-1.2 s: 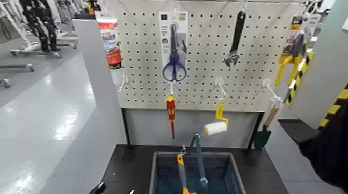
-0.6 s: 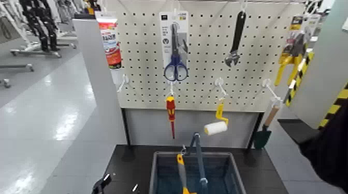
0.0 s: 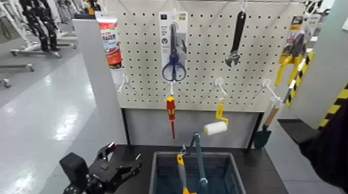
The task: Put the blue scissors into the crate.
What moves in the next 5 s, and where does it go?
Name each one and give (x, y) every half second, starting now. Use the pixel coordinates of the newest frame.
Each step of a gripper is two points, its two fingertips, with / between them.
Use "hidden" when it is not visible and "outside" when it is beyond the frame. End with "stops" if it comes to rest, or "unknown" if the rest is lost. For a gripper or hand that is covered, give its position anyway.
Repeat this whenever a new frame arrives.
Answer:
packaged blue scissors: (174, 47) (174, 47) (174, 47) (174, 47) (174, 47) (174, 47) (174, 47) (174, 47) (173, 44) (172, 41) (171, 31)
robot's left gripper: (115, 147)/(141, 159) (121, 121)/(144, 135) (133, 104)/(154, 119) (143, 85)/(162, 102) (147, 65)/(167, 83) (154, 51)/(173, 71) (159, 42)/(176, 61) (172, 40)/(181, 51) (178, 44)/(179, 45) (177, 43)/(178, 43) (176, 28)/(177, 28)

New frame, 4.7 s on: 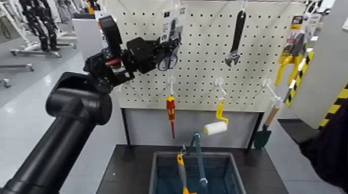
packaged blue scissors: (171, 39) (172, 26) (182, 41) (185, 72) (184, 102) (181, 120) (179, 138) (179, 152) (179, 166) (178, 180) (178, 180)
robot's left gripper: (176, 39)/(176, 39) (178, 24)/(179, 24) (189, 35)/(190, 36) (191, 76)/(192, 76) (189, 105)/(190, 105) (186, 120)/(187, 120) (184, 136)/(185, 136) (184, 151)/(184, 152) (183, 157)/(186, 161) (177, 149)/(188, 162) (166, 144)/(183, 163)

